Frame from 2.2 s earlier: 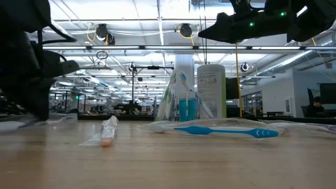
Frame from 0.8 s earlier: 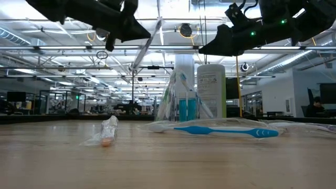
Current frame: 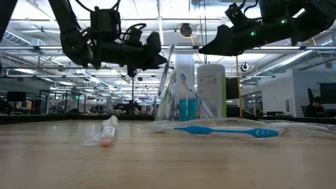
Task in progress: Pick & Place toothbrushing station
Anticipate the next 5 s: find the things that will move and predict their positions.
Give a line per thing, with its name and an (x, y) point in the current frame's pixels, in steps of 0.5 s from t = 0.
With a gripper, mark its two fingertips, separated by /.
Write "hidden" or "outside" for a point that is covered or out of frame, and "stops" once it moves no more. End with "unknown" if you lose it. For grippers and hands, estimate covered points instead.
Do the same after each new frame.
wrapped white and lavender toothbrush: (166, 70) (166, 79) (166, 87) (166, 95) stops
robot's left gripper: (167, 59)/(167, 59) (168, 76)/(169, 76) (166, 88)/(167, 88) (164, 94)/(165, 93) (165, 93)/(166, 92) (166, 93)/(167, 92) (163, 86)/(169, 82) (152, 58)/(156, 53) (148, 64)/(152, 60) (143, 72)/(147, 69) (143, 73)/(147, 69)
robot's right gripper: (200, 52)/(204, 53) (200, 52)/(205, 53) (201, 53)/(205, 54) (201, 54)/(205, 55) (201, 56)/(205, 56) (201, 58)/(206, 58) (202, 60)/(206, 60) (197, 51)/(198, 54) (225, 53)/(223, 61) (306, 101)/(300, 107) (303, 126)/(301, 129)

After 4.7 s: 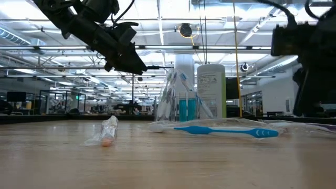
wrapped purple toothbrush: (304, 128) (306, 127) (271, 98) (237, 69) (211, 43) (203, 56) (199, 73) (199, 87) (198, 91) stops
robot's left gripper: (143, 73)/(147, 69) (143, 73)/(147, 69) (143, 73)/(147, 70) (143, 73)/(147, 70) (143, 73)/(147, 70) (143, 73)/(147, 70) (143, 73)/(147, 70) (143, 73)/(147, 70) (141, 75)/(145, 72) (140, 77)/(144, 73) (134, 82)/(138, 76)
robot's right gripper: (299, 109)/(296, 112) (304, 132)/(301, 135) (296, 134)/(296, 134) (220, 69)/(220, 69) (200, 21)/(201, 21) (195, 45)/(196, 45) (193, 60)/(193, 60) (194, 77)/(194, 77) (195, 83)/(196, 83) (192, 76)/(197, 77) (195, 40)/(201, 43)

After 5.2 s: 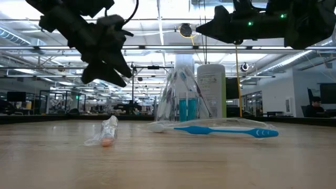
wrapped green toothbrush: hidden hidden hidden hidden hidden hidden hidden hidden (56, 77) (134, 69) (152, 116)
robot's left gripper: (125, 85)/(130, 77) outside/(8, 68) outside outside outside outside outside outside (36, 77)/(36, 77) (142, 51)/(142, 51) (160, 54)/(160, 54)
robot's right gripper: (197, 31)/(203, 33) (198, 32)/(203, 35) (198, 33)/(203, 35) (199, 32)/(205, 33) (200, 37)/(205, 38) (196, 28)/(201, 31) (196, 27)/(201, 30) (196, 27)/(201, 30) (196, 28)/(201, 31) (194, 40)/(198, 42) (206, 60)/(211, 59)

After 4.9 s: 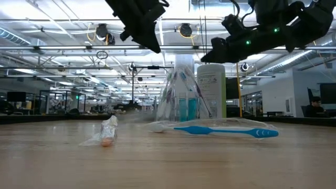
wrapped green toothbrush: (151, 115) (153, 118) (155, 121) (156, 122) (156, 122) (150, 118) (147, 70) (161, 33) (176, 28) (178, 34) (177, 43)
robot's left gripper: (160, 52)/(160, 52) (157, 61)/(157, 61) (145, 88)/(145, 87) (147, 120)/(148, 123) (146, 124)/(146, 126) (139, 126)/(139, 126) (139, 69)/(139, 69) (152, 31)/(152, 31) (172, 34)/(172, 34) (174, 33)/(174, 32) (172, 37)/(174, 33)
robot's right gripper: (201, 59)/(206, 59) (208, 52)/(213, 52) (208, 52)/(213, 52) (208, 52)/(213, 53) (208, 53)/(213, 53) (207, 53)/(212, 53) (204, 45)/(207, 47) (199, 30)/(198, 36) (194, 6)/(191, 18) (189, 12)/(189, 14) (187, 30)/(187, 30)

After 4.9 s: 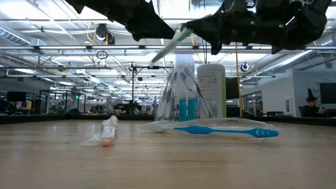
wrapped green toothbrush: (177, 41) (174, 49) (174, 51) (174, 52) (170, 59) (164, 51) (161, 50) (168, 77) (168, 90) (167, 94) (168, 94)
robot's left gripper: (172, 36)/(173, 34) (175, 42)/(177, 34) (181, 50)/(182, 44) (181, 48)/(181, 46) (178, 54)/(179, 53) (172, 32)/(173, 32) (162, 41)/(162, 41) (171, 64)/(171, 64) (171, 88)/(172, 88) (170, 92)/(173, 91) (166, 84)/(173, 83)
robot's right gripper: (187, 25)/(187, 25) (179, 35)/(179, 36) (179, 36)/(179, 36) (179, 36)/(179, 37) (185, 36)/(185, 40) (202, 51)/(203, 57) stops

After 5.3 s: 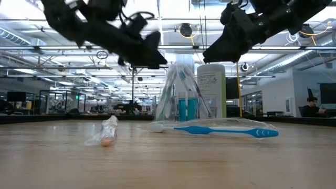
wrapped blue toothbrush: hidden hidden hidden hidden hidden hidden hidden hidden hidden (276, 81) (213, 25)
robot's left gripper: (161, 64)/(167, 62) (134, 47)/(138, 42) (134, 53)/(137, 49) (135, 52)/(138, 49) (134, 54)/(138, 51) (134, 54)/(138, 51) (134, 54)/(138, 51) (134, 54)/(138, 51) (134, 54)/(138, 51) (137, 50)/(141, 47) (138, 49)/(142, 45)
robot's right gripper: (203, 55)/(204, 60) (210, 44)/(209, 54) (301, 71)/(306, 90) outside outside outside outside outside outside (240, 65)/(241, 65) (205, 9)/(205, 9)

